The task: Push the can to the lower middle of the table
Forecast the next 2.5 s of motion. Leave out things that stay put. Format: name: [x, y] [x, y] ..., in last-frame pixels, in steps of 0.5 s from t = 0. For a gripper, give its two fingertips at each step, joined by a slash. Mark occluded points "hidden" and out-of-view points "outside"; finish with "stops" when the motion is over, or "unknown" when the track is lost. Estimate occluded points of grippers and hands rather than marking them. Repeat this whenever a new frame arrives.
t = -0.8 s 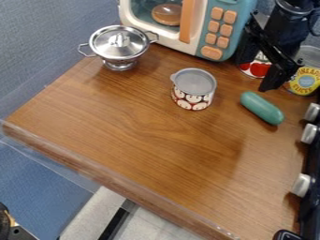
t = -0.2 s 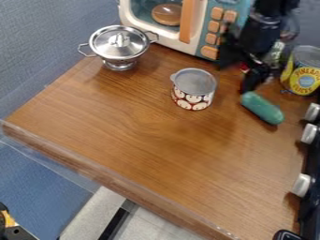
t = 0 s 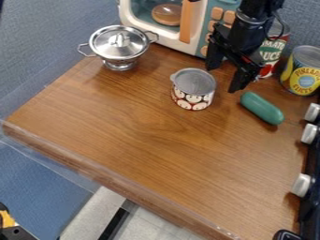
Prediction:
short mushroom can with gray lid: [194, 89] [187, 92] [171, 98] [139, 112] [109, 133] [103, 135]
black robot gripper: [210, 69]/[231, 92] [196, 76]/[216, 100] [176, 84]/[195, 109] [146, 96]/[166, 122] [114, 112]/[138, 140] [112, 105]/[138, 132]

